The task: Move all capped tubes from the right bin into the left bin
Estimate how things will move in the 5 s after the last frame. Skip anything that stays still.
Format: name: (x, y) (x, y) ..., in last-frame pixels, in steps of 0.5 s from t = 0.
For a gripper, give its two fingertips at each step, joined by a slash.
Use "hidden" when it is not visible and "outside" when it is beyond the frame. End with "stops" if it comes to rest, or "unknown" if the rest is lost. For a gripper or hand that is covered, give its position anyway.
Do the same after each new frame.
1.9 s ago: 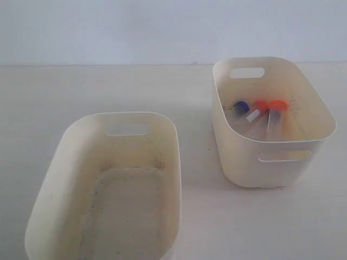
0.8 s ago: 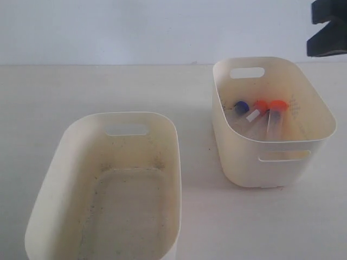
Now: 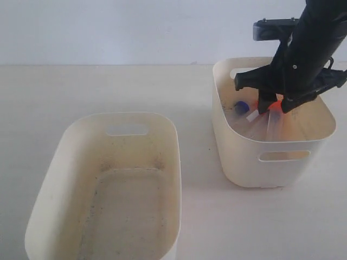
orange-capped clear tube: (275, 123) (275, 123) (274, 123) (273, 123) (272, 122) (269, 116) (263, 113) (258, 110) stops
robot's right gripper: (259, 109)/(283, 108) (251, 110)/(275, 108) (250, 130)/(284, 128) (250, 128)/(283, 126) (246, 150)/(277, 149) (256, 149)/(272, 147) (268, 93)/(269, 93) (233, 98)/(263, 100) (232, 106)/(259, 111) (237, 98)/(265, 105) (250, 91)/(276, 102)

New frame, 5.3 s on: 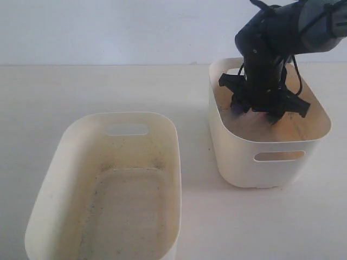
orange-capped clear tube: (259, 110) (258, 108) (244, 76) (195, 62) (112, 134) (116, 200) (110, 215) (103, 221) (100, 224) stops
robot's right gripper: (248, 108)/(273, 118) (247, 117)/(262, 122) (255, 88)/(273, 91) (180, 45)/(203, 44) (101, 149)/(127, 139) (141, 85)/(168, 74) (247, 95)/(264, 100) (260, 109)/(276, 115) (252, 129)/(266, 135) (251, 123)/(268, 132) (254, 125)/(274, 135)

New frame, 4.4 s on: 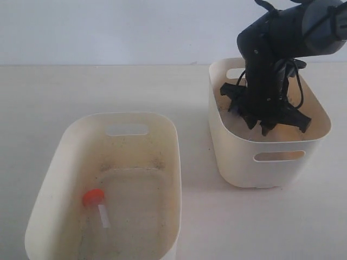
blue-capped clear tube: (261, 127) (261, 127) (261, 127) (263, 119) (277, 84) (264, 31) (153, 139) (150, 201) (164, 204) stops
robot's right gripper: (254, 126)/(267, 132) (254, 122)/(275, 132) (250, 137)/(271, 146) (250, 136)/(266, 142) (265, 89)/(283, 94) (249, 37)/(271, 43) (113, 175)/(140, 167) (96, 152)/(137, 141) (222, 53)/(239, 56) (243, 95)/(258, 99) (239, 109)/(253, 113)

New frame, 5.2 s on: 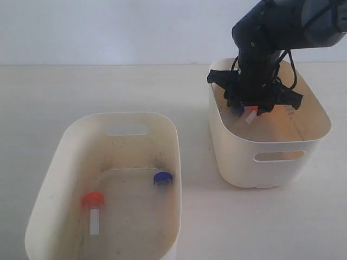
orange-capped clear tube: (247, 118) (247, 118) (247, 118) (247, 118) (247, 118) (250, 104) (257, 70) (197, 89) (114, 135) (116, 141) (125, 181)
robot's right gripper: (238, 105)/(259, 112) (243, 107)/(264, 116) (246, 109)/(267, 117) (240, 120)/(260, 128) (238, 116)/(258, 123) (244, 127)/(260, 132) (258, 78)/(275, 83) (166, 83)/(189, 83) (98, 163)/(123, 157) (104, 160)/(127, 152) (111, 160)/(138, 153)

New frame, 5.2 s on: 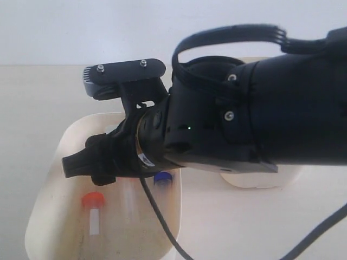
orange-capped clear tube: (128, 199) (126, 214) (116, 216) stops
blue-capped clear tube: hidden (231, 118) (231, 118) (231, 118) (231, 118) (231, 118) (231, 118) (231, 118) (231, 118) (235, 120) (246, 110)
robot's right gripper: (97, 163)/(144, 150) (164, 73)/(201, 74) (220, 65)/(249, 79) (220, 88)/(245, 103) (218, 97)/(241, 112) (224, 97)/(246, 114) (223, 109)/(245, 124) (222, 112)/(243, 127) (222, 112)/(243, 126) (230, 119)/(243, 126) (239, 105)/(254, 110)

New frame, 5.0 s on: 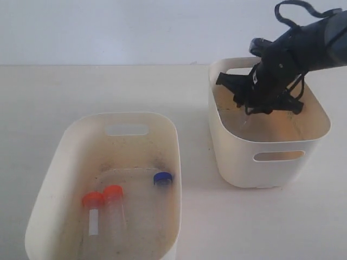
blue-capped clear tube: (246, 110) (267, 57) (228, 89) (128, 155) (114, 166) (144, 220) (138, 221) stops
robot's right gripper: (239, 105)/(254, 110) (258, 46)/(276, 51) (217, 66)/(238, 73) (109, 139)/(134, 143) (97, 151)/(120, 157) (112, 143)/(126, 146) (145, 127)/(149, 127) (248, 94)/(251, 95) outside outside outside

